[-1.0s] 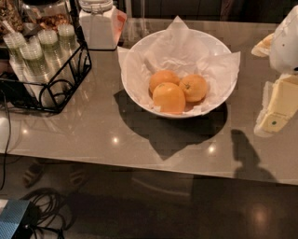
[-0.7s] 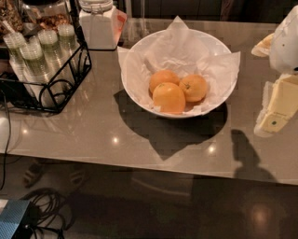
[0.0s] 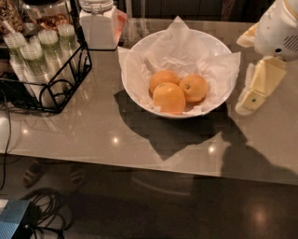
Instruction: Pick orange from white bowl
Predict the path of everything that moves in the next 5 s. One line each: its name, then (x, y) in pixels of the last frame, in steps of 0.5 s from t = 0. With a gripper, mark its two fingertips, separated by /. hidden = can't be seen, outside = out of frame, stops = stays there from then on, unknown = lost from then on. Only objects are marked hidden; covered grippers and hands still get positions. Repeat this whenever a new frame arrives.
robot gripper: (241, 112)/(237, 42) (236, 109)/(234, 41) (223, 106)/(221, 45) (207, 102)/(203, 50) (191, 98)/(186, 56) (190, 101)/(182, 59) (188, 105)/(178, 62) (188, 107)/(177, 68) (189, 107)/(179, 70) (193, 103)/(185, 69) (195, 99)/(189, 70)

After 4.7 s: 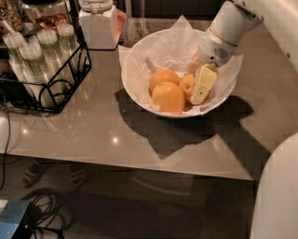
orange: (193, 88) (192, 88) (191, 89) (191, 88) (192, 87) (192, 87) (190, 87) (191, 84) (195, 77) (202, 69) (211, 63)
robot gripper: (195, 102)/(187, 68) (195, 97)/(190, 71) (196, 92)/(192, 74) (193, 98)/(187, 75) (190, 103)/(183, 76) (187, 107)/(180, 78) (185, 105)/(178, 79) (186, 98)/(181, 74) (190, 90)/(185, 66) (196, 83)/(191, 58) (204, 79)/(200, 51)

